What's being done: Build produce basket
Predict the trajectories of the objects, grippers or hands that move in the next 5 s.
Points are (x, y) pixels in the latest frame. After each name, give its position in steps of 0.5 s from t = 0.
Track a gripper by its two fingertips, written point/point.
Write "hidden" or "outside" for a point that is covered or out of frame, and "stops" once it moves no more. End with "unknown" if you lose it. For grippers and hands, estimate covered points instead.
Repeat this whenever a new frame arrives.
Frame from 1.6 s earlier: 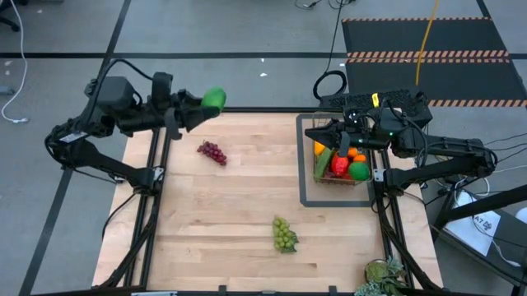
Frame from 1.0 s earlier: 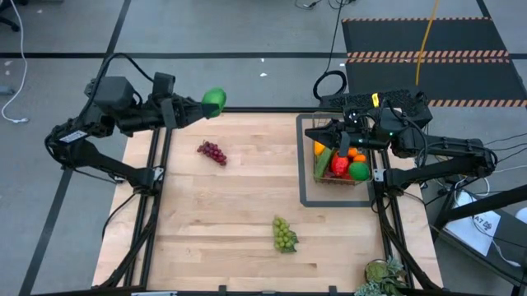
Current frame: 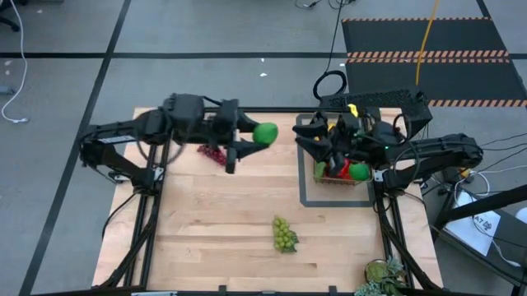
green lime: (265, 134) (271, 137) (277, 139) (283, 141) (285, 140) (292, 131) (307, 119) (318, 117) (325, 118) (325, 120) (320, 123)
robot's left gripper: (268, 130)/(269, 145) (284, 138)/(284, 156) (287, 138)/(287, 156) (287, 138)/(287, 155) (286, 134)/(288, 153) (269, 130)/(275, 153) (257, 139)/(263, 158) (258, 142)/(264, 159) (258, 143)/(265, 159) (259, 146)/(265, 163) (257, 151)/(263, 168)
robot's right gripper: (297, 137)/(294, 128) (292, 144)/(288, 124) (288, 146)/(284, 129) (286, 144)/(283, 131) (286, 143)/(284, 130) (300, 134)/(297, 121) (304, 117)/(306, 110) (320, 109)/(327, 109) (323, 114)/(330, 116) (325, 110)/(332, 113) (322, 107)/(329, 111)

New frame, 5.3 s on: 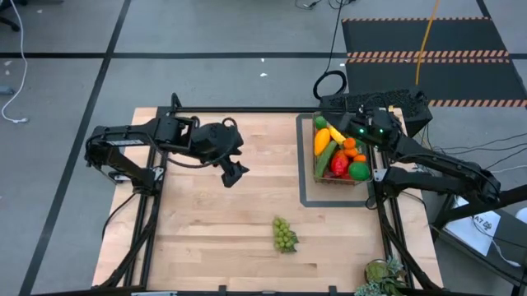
red grape bunch: hidden hidden (212, 152) (212, 152) (212, 152) (213, 152) (213, 153) (214, 154) (214, 156) (218, 148) (228, 138)
robot's left gripper: (242, 154)/(250, 170) (214, 141)/(224, 154) (189, 141)/(203, 149) (193, 134)/(206, 137) (195, 140)/(203, 141) (199, 141)/(207, 142) (203, 138)/(210, 139) (204, 141)/(208, 142) (212, 142)/(212, 142) (222, 134)/(222, 134) (231, 128)/(231, 128)
robot's right gripper: (321, 112)/(323, 115) (315, 129)/(316, 130) (314, 133)/(314, 135) (313, 138)/(313, 140) (313, 138)/(313, 141) (313, 139)/(313, 141) (313, 139)/(313, 140) (313, 139)/(313, 140) (313, 139)/(313, 141) (313, 136)/(314, 137) (313, 134)/(315, 135)

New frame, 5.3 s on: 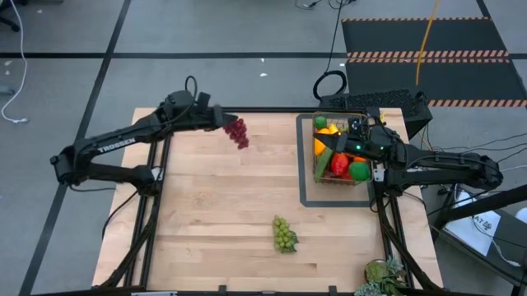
red grape bunch: (236, 132) (229, 121) (220, 126) (220, 126) (227, 126) (235, 126) (241, 127) (241, 135) (242, 143) (246, 147) (253, 147)
robot's left gripper: (238, 119)/(238, 119) (224, 107)/(224, 107) (212, 110)/(212, 110) (213, 110)/(212, 110) (230, 104)/(230, 104) (242, 104)/(242, 104) (245, 117)/(245, 117) (247, 139)/(247, 140) (247, 137)/(247, 138) (251, 130)/(251, 130) (262, 132)/(262, 132)
robot's right gripper: (313, 134)/(314, 135) (312, 141)/(313, 141) (313, 139)/(313, 140) (313, 139)/(313, 140) (313, 138)/(313, 138) (313, 138)/(314, 138) (313, 138)/(314, 138) (313, 136)/(314, 136) (316, 131)/(313, 129) (277, 141)/(280, 129) (259, 145)/(262, 135)

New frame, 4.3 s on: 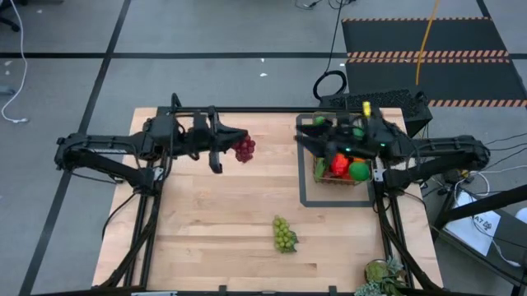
red grape bunch: (243, 147) (250, 147) (257, 147) (262, 150) (264, 147) (264, 144) (270, 142) (297, 138) (319, 126) stops
robot's left gripper: (249, 133)/(249, 134) (259, 129)/(259, 130) (263, 131)/(263, 131) (270, 131)/(270, 132) (269, 129)/(269, 129) (270, 128)/(270, 128) (268, 125)/(267, 128) (253, 117)/(253, 128) (254, 123)/(255, 132) stops
robot's right gripper: (296, 136)/(297, 127) (260, 145)/(263, 134) (259, 145)/(262, 136) (259, 139)/(263, 131) (259, 139)/(261, 133) (258, 139)/(261, 132) (262, 134)/(262, 134) (293, 129)/(293, 129) (321, 110)/(321, 110) (319, 115)/(320, 115) (323, 117)/(323, 117)

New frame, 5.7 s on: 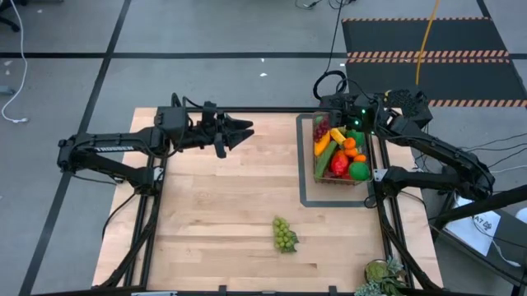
robot's left gripper: (254, 124)/(255, 132) (252, 145)/(255, 152) (253, 175)/(256, 184) (269, 218)/(272, 226) (253, 224)/(257, 233) (223, 220)/(225, 232) (219, 225)/(220, 238) (216, 230)/(216, 243) stops
robot's right gripper: (328, 115)/(333, 115) (331, 108)/(338, 109) (333, 125)/(332, 123) (340, 154)/(335, 151) (311, 205)/(313, 203) (284, 254)/(290, 252) (284, 258)/(293, 258) (285, 247)/(295, 248) (287, 246)/(296, 246) (285, 253)/(292, 252) (283, 253)/(294, 251)

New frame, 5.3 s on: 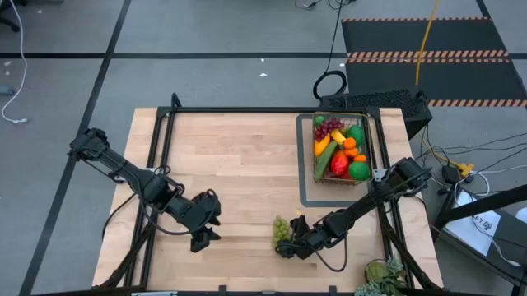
green grape bunch: (282, 235) (282, 233) (282, 229) (266, 234) (292, 202) (319, 170) (347, 152) (374, 153) (375, 141) (358, 125) (313, 127)
robot's left gripper: (219, 226)/(220, 239) (221, 226)/(221, 239) (221, 226)/(221, 239) (221, 226)/(221, 239) (221, 224)/(222, 237) (225, 216)/(227, 229) (237, 200)/(242, 211) (246, 185)/(252, 193) (246, 183)/(252, 191) (247, 177)/(253, 186) (248, 174)/(253, 183)
robot's right gripper: (282, 254)/(293, 252) (276, 243)/(286, 242) (279, 239)/(283, 238) (265, 245)/(267, 244) (264, 225)/(264, 223) (298, 186)/(297, 180) (331, 161)/(331, 154) (351, 146)/(354, 138) (353, 135)/(357, 128) (339, 116)/(341, 110) (302, 142)/(302, 141)

